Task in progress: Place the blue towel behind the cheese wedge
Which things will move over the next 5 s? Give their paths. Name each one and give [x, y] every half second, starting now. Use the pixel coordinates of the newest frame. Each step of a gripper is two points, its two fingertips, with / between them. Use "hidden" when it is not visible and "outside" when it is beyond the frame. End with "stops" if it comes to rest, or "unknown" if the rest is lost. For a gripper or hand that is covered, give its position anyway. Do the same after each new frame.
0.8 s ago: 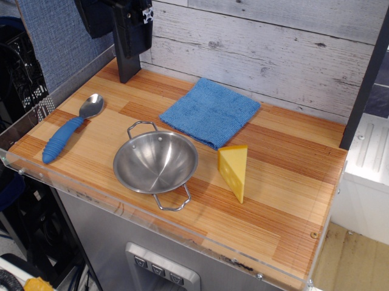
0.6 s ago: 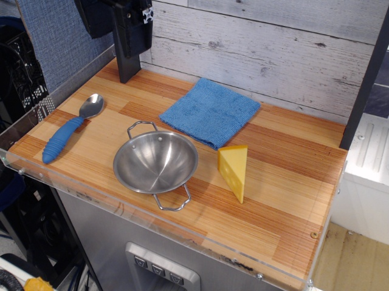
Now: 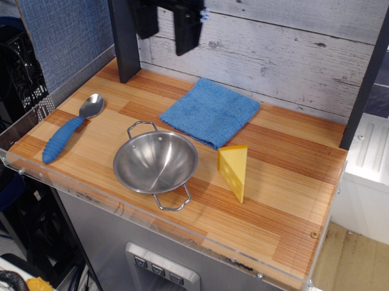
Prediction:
blue folded towel: [210, 113] [210, 113] [210, 113] [210, 113] [215, 112] [220, 112] [236, 117] [268, 129] [300, 142] [308, 148] [301, 150]
black robot gripper: [146, 37]/[182, 53] [179, 46]/[217, 62] [180, 77]/[215, 90] [171, 104]/[202, 115] [176, 111]/[207, 122] [184, 113]/[216, 125] [202, 119]/[236, 132] [235, 130]/[272, 145] [268, 141]/[308, 158] [275, 120]/[317, 137] [264, 78]/[308, 95]

